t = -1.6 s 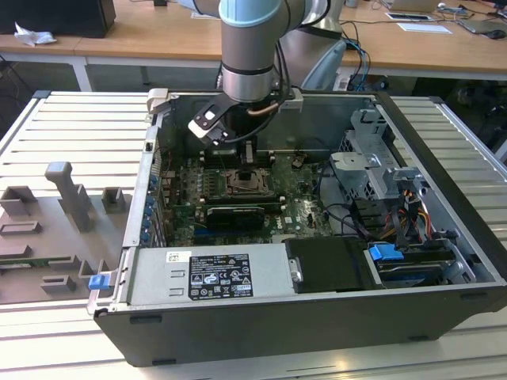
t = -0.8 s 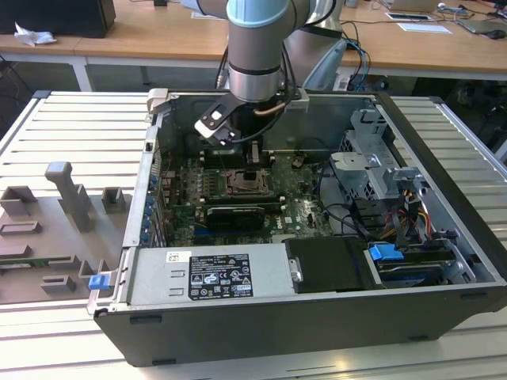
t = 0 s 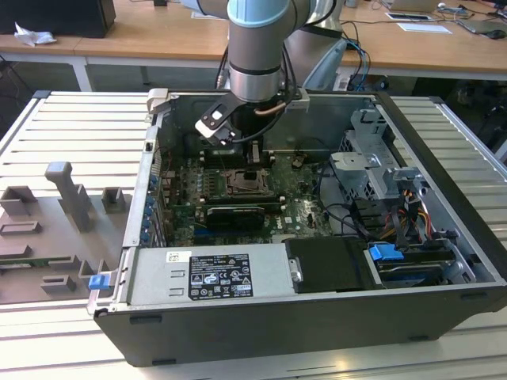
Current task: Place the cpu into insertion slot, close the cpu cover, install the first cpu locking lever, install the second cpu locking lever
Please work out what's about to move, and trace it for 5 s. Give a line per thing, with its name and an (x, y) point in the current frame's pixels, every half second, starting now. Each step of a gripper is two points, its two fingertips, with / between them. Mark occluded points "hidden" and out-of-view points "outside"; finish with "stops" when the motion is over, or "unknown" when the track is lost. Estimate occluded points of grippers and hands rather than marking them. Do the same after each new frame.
gripper: (250, 180)/(250, 179) (250, 179)/(250, 179) (251, 178)/(251, 178) (251, 176)/(251, 176) (251, 175)/(251, 174) (251, 173)/(251, 173) (251, 171)/(251, 171) (251, 168)/(251, 167) (252, 163)/(252, 163) (252, 158)/(252, 158) (253, 156)/(253, 156)

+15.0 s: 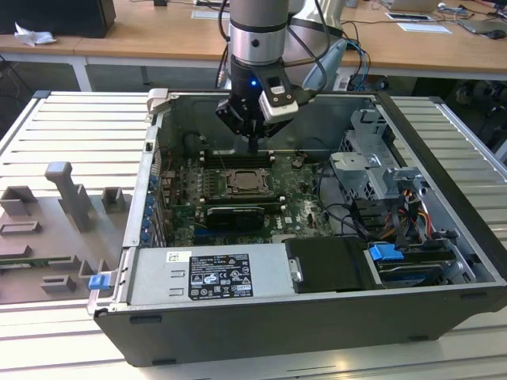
gripper: (253, 153)/(253, 153) (253, 153)/(253, 153) (253, 153)/(252, 153) (252, 153)/(252, 153) (252, 152)/(252, 152) (252, 152)/(251, 152) (247, 152)/(247, 152) (247, 153)/(246, 153) (242, 154)/(242, 154) (237, 154)/(237, 154) (231, 154)/(230, 154)

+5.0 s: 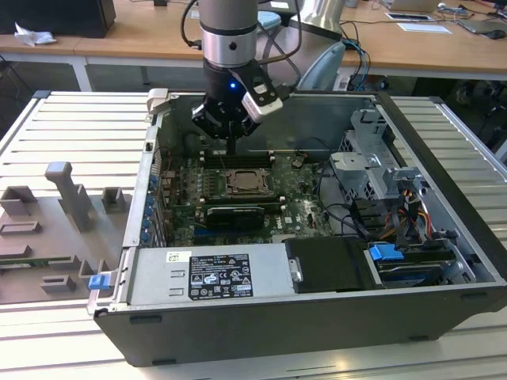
gripper: (231, 154)/(230, 154) (219, 155)/(218, 155) (212, 157)/(212, 157) (211, 157)/(210, 157) (211, 155)/(210, 155) (210, 152)/(210, 152) (212, 151)/(212, 151) (214, 151)/(214, 151) (215, 151)/(214, 151) (218, 151)/(218, 151) (223, 151)/(223, 151)

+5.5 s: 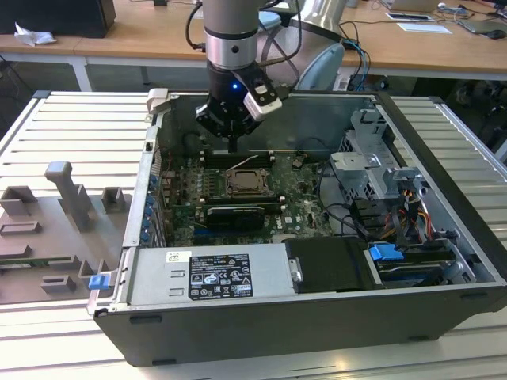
gripper: (233, 152)/(233, 152) (241, 152)/(241, 152) (245, 154)/(244, 154) (245, 157)/(245, 157) (245, 158)/(245, 158) (245, 158)/(245, 158) (247, 159)/(247, 159) (248, 159)/(248, 159) (250, 161)/(250, 161) (252, 163)/(252, 163) (252, 165)/(252, 165)

